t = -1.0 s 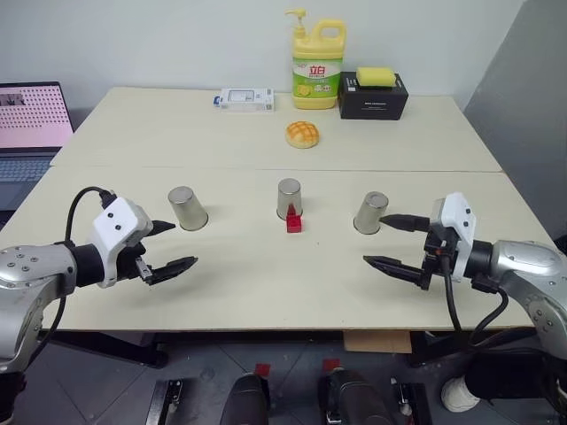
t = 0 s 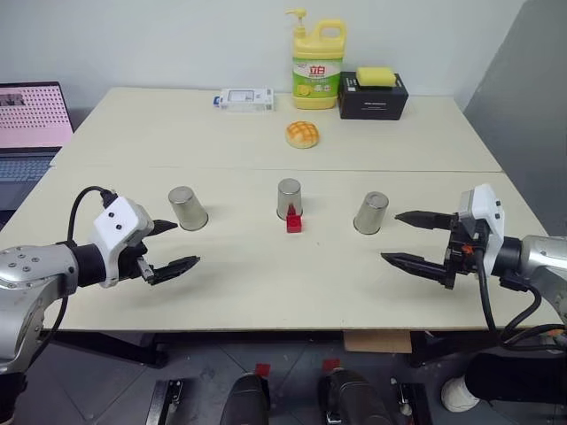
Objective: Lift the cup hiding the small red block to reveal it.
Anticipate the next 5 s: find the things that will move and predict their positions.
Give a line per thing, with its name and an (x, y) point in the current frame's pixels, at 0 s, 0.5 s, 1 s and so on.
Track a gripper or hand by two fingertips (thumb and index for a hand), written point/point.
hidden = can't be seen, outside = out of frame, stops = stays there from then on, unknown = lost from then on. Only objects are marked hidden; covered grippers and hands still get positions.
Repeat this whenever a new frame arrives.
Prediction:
small red block: (293, 223) (293, 223) (293, 223) (293, 223) hidden hidden hidden hidden hidden hidden (202, 210)
steel cup: (290, 199) (290, 199) (290, 199) (291, 203) (285, 218) (240, 210) (195, 202) (198, 200) (196, 201) (184, 190) (157, 185)
steel cup: (188, 209) (188, 209) (188, 209) (188, 209) (196, 208) (239, 203) (282, 198) stops
left gripper: (178, 225)/(200, 258) (178, 225)/(199, 258) (178, 225)/(199, 258) (178, 225)/(200, 258) (178, 223)/(200, 255) (173, 214)/(197, 243) (168, 205)/(195, 230) (171, 192)/(200, 209) (190, 191)/(214, 203) (180, 181)/(203, 190) (153, 176)/(176, 183)
right gripper: (395, 217)/(380, 254) (397, 208)/(381, 246) (395, 211)/(378, 249) (395, 218)/(380, 256) (393, 220)/(378, 259) (379, 219)/(366, 259) (365, 217)/(353, 259) (333, 218)/(324, 263) stops
hand on the left: outside outside (551, 184)/(541, 179) (305, 198)/(277, 190) (314, 218)/(292, 221) (377, 184)/(359, 183) (439, 151)/(426, 144) outside outside outside outside
hand on the right: outside outside outside outside (298, 116)/(288, 107) (425, 142)/(424, 146) (551, 168)/(561, 186) outside outside outside outside

